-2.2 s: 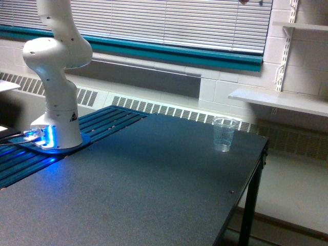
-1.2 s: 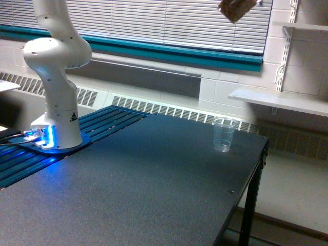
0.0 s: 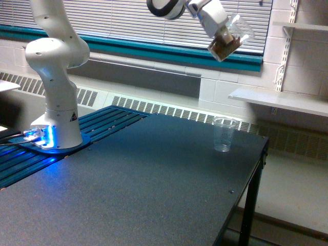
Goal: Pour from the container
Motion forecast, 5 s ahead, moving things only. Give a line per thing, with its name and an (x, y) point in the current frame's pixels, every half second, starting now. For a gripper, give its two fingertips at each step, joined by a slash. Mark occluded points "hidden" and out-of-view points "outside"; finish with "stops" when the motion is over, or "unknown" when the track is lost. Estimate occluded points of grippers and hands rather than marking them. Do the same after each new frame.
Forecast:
clear plastic cup: (231, 38) (226, 53) (222, 68) (218, 80) (218, 84) (217, 87) (217, 88) (216, 90) (215, 92) stops
brown almonds: (224, 49) (219, 63) (215, 77) (211, 89) (211, 91) (211, 94) (211, 96) (210, 97) (209, 99) stops
gripper: (229, 44)/(228, 45) (221, 64)/(220, 65) (218, 77)/(217, 77) (216, 85)/(215, 85) (214, 89)/(213, 89) (215, 92)/(214, 92) (216, 92)/(214, 93) (215, 94)/(214, 94) (214, 96)/(213, 96) stops

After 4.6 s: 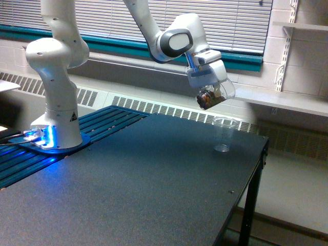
clear plastic cup: (216, 93) (215, 93) (213, 93) (210, 92) (209, 92) (208, 92) (208, 92) (208, 93) (207, 93) stops
brown almonds: (209, 100) (209, 100) (207, 100) (203, 99) (203, 99) (202, 99) (201, 99) (201, 100) (200, 100) stops
gripper: (214, 97)/(212, 97) (213, 97)/(212, 97) (212, 96)/(211, 96) (208, 96)/(207, 96) (206, 95)/(205, 94) (206, 95)/(205, 95) (206, 96)/(205, 96) (206, 96)/(205, 96) (205, 97)/(204, 97) stops

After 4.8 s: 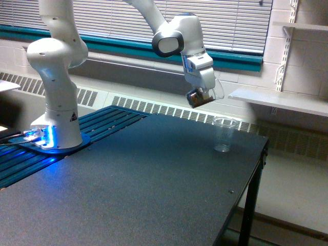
brown almonds: (199, 100) (197, 100) (196, 100) (195, 101) (194, 101) (195, 102) (196, 100) (197, 100) (199, 100) (201, 97) (202, 94)
gripper: (203, 97)/(202, 96) (201, 97)/(200, 97) (199, 97)/(199, 97) (199, 97)/(198, 97) (197, 99)/(196, 98) (198, 100)/(197, 99) (199, 98)/(198, 97) (202, 98)/(201, 97) (203, 98)/(202, 97) (205, 95)/(204, 94) (207, 92)/(206, 92)

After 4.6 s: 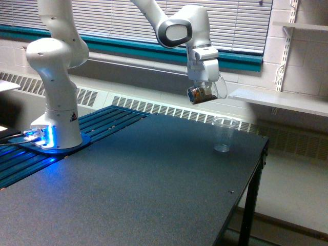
clear plastic cup: (208, 89) (209, 87) (211, 85) (213, 83) (215, 82) (215, 81) (215, 81) stops
brown almonds: (201, 96) (203, 94) (205, 91) (206, 88) (207, 86) (208, 85) (210, 86) (212, 89) (217, 110) (220, 127) (223, 141)
gripper: (205, 94)/(204, 94) (207, 91)/(206, 91) (210, 88)/(209, 88) (211, 86)/(210, 86) (212, 85)/(211, 85) (213, 84)/(211, 84) (213, 83)/(212, 84) (214, 82)/(212, 82) stops

